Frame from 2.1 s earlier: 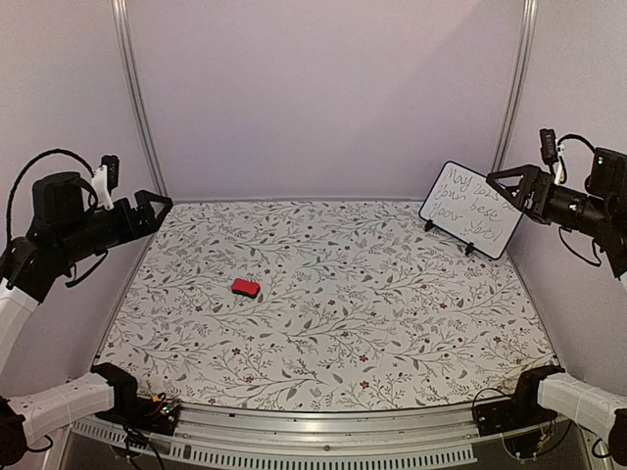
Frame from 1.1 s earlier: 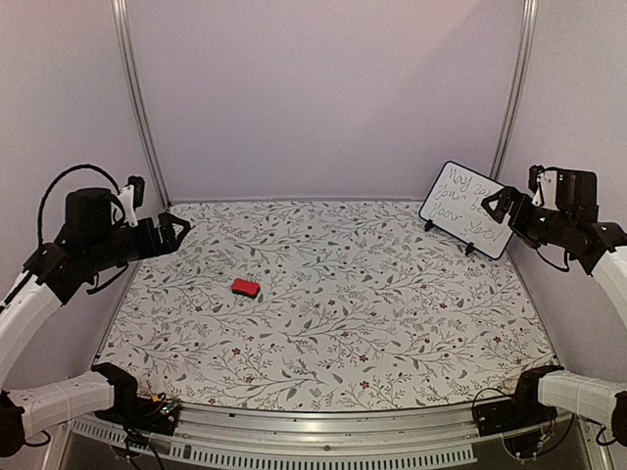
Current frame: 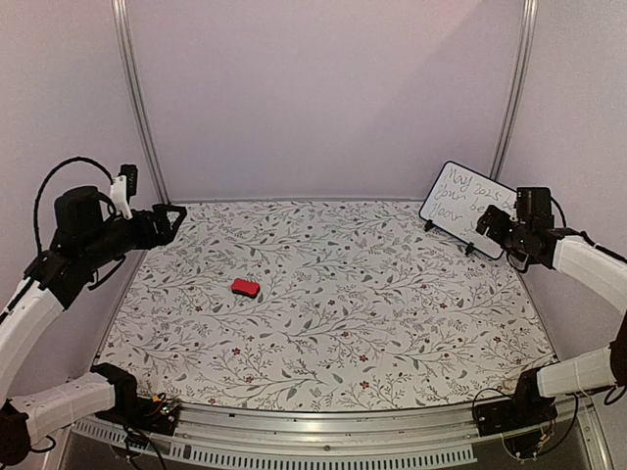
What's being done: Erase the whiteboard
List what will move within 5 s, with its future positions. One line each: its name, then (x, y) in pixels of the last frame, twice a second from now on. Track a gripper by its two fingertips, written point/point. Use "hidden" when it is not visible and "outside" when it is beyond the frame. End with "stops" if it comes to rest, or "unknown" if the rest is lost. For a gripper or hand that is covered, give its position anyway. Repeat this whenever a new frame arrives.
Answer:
robot's right gripper: (480, 220)/(508, 240) (479, 221)/(508, 241) (479, 227)/(509, 245) (468, 231)/(498, 248) (467, 233)/(497, 250) (468, 230)/(498, 246) (463, 229)/(492, 246) (463, 233)/(492, 249) (460, 226)/(488, 242) (458, 238)/(483, 251) (462, 242)/(481, 251)

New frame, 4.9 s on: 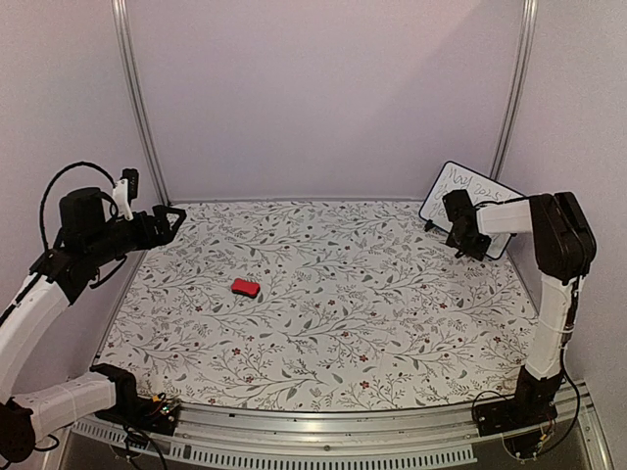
small whiteboard with handwriting: (473, 209) (473, 209) (473, 209) (473, 209) (473, 209) (472, 209) (468, 210) (438, 211) (420, 212) (402, 213) (395, 213)
robot's right gripper: (461, 241)/(481, 250) (462, 243)/(480, 251) (463, 240)/(477, 247) (464, 244)/(476, 249) (467, 245)/(474, 248) (470, 245)/(472, 247) (469, 247)/(472, 249) (447, 252)/(450, 253) (431, 253)/(434, 253) (415, 252)/(418, 252) (408, 254)/(419, 253)

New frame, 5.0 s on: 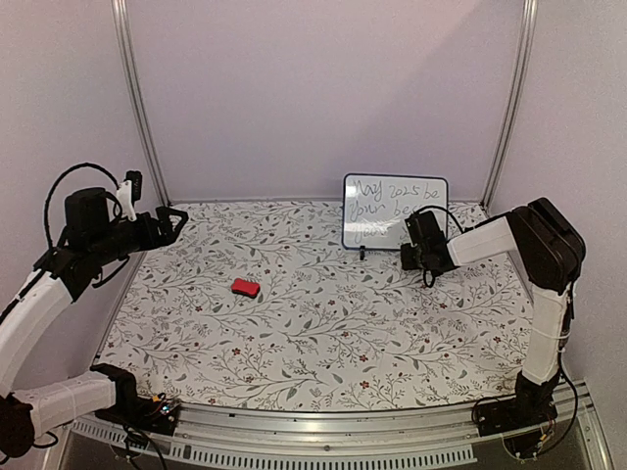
robot's right gripper: (408, 254)/(419, 253) (402, 251)/(435, 249) (399, 266)/(432, 261) (397, 265)/(430, 260) (397, 260)/(430, 255) stops

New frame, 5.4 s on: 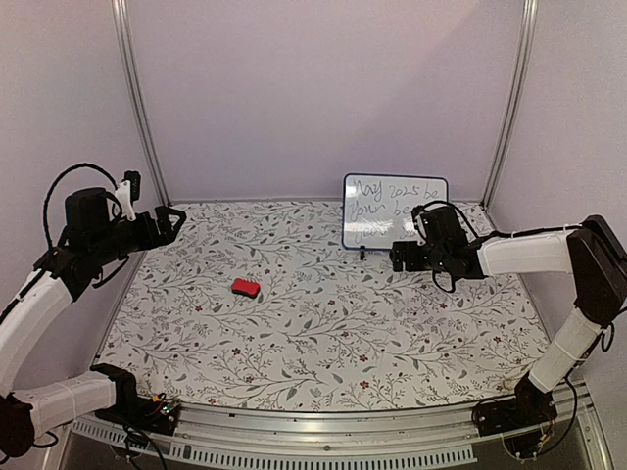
small whiteboard with handwriting: (395, 213) (395, 213) (395, 213) (395, 213) (388, 210) (346, 223) (328, 231) stops
robot's left gripper: (155, 222)/(184, 215) (154, 222)/(184, 215) (154, 222)/(184, 215) (154, 222)/(184, 215) (154, 222)/(184, 215) (154, 222)/(184, 215) (154, 222)/(184, 215) (172, 238)/(204, 229) (219, 276)/(254, 276) (228, 275)/(263, 280) (230, 282)/(264, 289)
robot's right gripper: (391, 254)/(424, 253) (363, 243)/(392, 242) (357, 252)/(377, 252) (359, 253)/(371, 253) (359, 254)/(362, 253) (327, 274)/(331, 273) (309, 294)/(324, 287) (313, 284)/(345, 269) (347, 269)/(385, 254) (373, 270)/(411, 258) (378, 266)/(417, 255)

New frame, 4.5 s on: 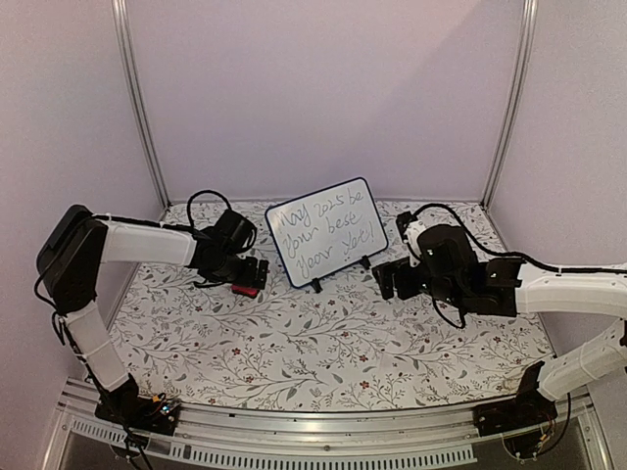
red eraser: (246, 288) (246, 288) (261, 303) (276, 319) (302, 342) stops
robot's left gripper: (229, 275)/(264, 280) (230, 282)/(264, 289) (237, 283)/(261, 288) (257, 301)/(282, 308) (299, 323)/(336, 340) (241, 265)/(279, 268) (200, 277)/(236, 273) stops
robot's right gripper: (373, 270)/(412, 258) (378, 266)/(417, 255) (378, 266)/(417, 255) (383, 260)/(422, 249) (385, 261)/(423, 249) (342, 283)/(375, 264) (290, 328)/(319, 304) (292, 346)/(315, 326) (290, 342)/(311, 326) (293, 344)/(308, 332) (292, 346)/(307, 335)

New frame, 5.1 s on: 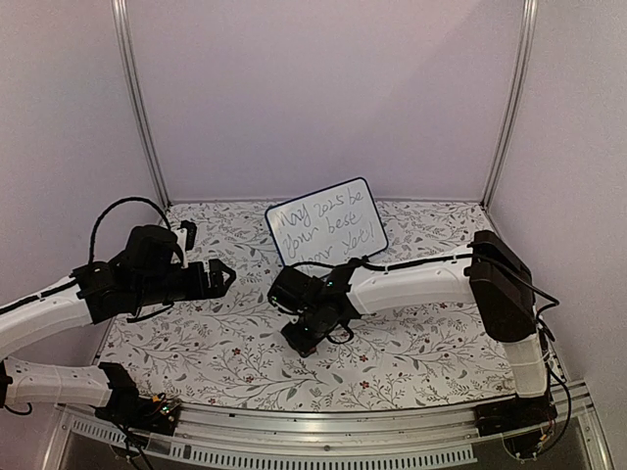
red eraser: (302, 342) (302, 342) (302, 342) (301, 341) (304, 306) (353, 263) (373, 247) (378, 244) (380, 242) (389, 237) (403, 230)
robot's left gripper: (199, 279)/(233, 274) (198, 279)/(233, 275) (198, 279)/(233, 275) (197, 280)/(232, 275) (196, 279)/(231, 276) (204, 277)/(239, 274) (222, 283)/(256, 280) (230, 282)/(264, 280) (257, 275)/(291, 277) (279, 271)/(317, 270) (301, 287)/(330, 282)
robot's right gripper: (292, 346)/(306, 335) (293, 346)/(306, 336) (295, 346)/(306, 337) (296, 343)/(302, 338) (304, 303)/(311, 298) (356, 250)/(364, 246) (370, 254)/(379, 251) (375, 243)/(384, 240) (375, 242)/(384, 240) (386, 236)/(394, 234) (400, 227)/(408, 226)

